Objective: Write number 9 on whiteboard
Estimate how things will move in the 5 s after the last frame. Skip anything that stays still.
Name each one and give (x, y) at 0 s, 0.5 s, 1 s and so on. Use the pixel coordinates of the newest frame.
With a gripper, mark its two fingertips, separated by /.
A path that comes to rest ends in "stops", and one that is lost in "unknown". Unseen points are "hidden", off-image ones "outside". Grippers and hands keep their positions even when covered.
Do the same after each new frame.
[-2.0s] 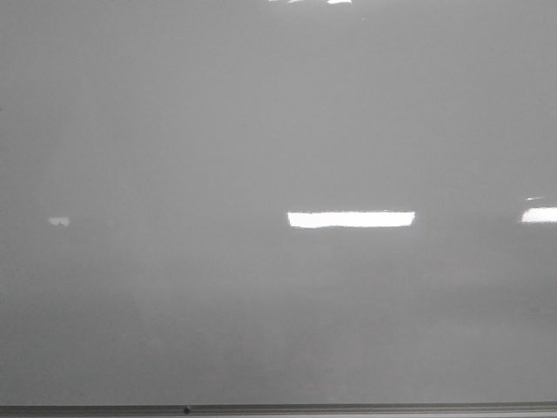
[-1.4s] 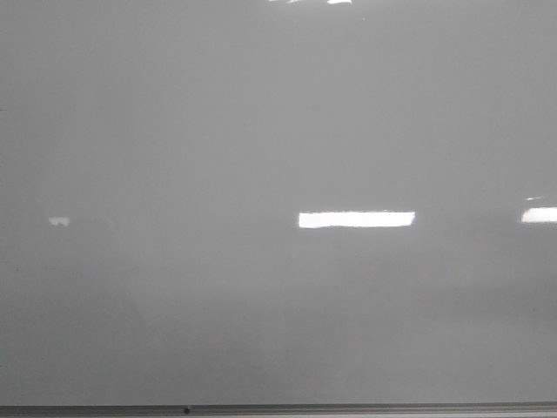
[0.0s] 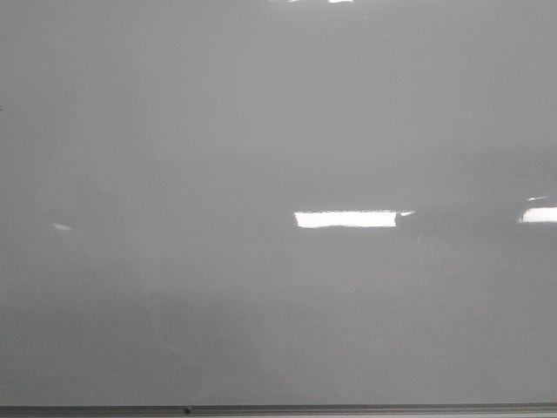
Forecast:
black-capped whiteboard marker with taped red piece: hidden hidden hidden hidden hidden hidden hidden (92, 125) (140, 129) (146, 130) (146, 136)
robot's left gripper: outside outside outside outside outside outside outside (98, 264)/(95, 275) (116, 316)/(103, 336) (116, 316)/(103, 336) (124, 311)/(111, 331)
robot's right gripper: outside outside outside outside outside outside outside outside outside/(437, 1) (120, 58)/(196, 76) (127, 116)/(152, 119)

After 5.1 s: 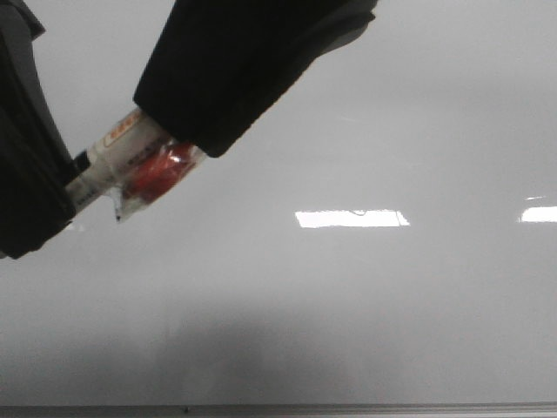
black-capped whiteboard marker with taped red piece: (146, 138) (277, 106) (330, 57) (294, 91) (303, 107) (304, 131) (296, 184) (188, 75) (114, 69) (82, 59) (24, 40)
robot's left gripper: (126, 309)/(113, 331) (144, 210)/(116, 279) outside outside outside outside outside (25, 149)/(18, 205) (112, 179)/(100, 222) (106, 198)/(100, 215) (25, 150)/(31, 155)
robot's right gripper: (126, 115)/(152, 118) (293, 75)/(303, 80) (348, 41)/(363, 42) (299, 81)/(314, 82) (306, 126)/(320, 127) (310, 145)/(324, 144) (321, 172)/(333, 169) (202, 57)/(208, 45) (70, 28)/(83, 11) (54, 33)/outside outside

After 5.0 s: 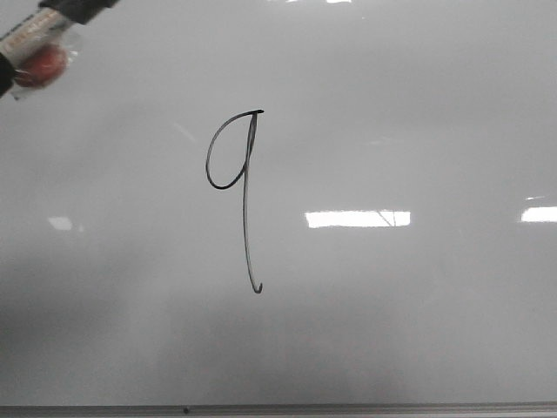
robot's left gripper: (34, 155)/(39, 162) outside outside outside/(8, 234) outside/(2, 201) outside outside stops

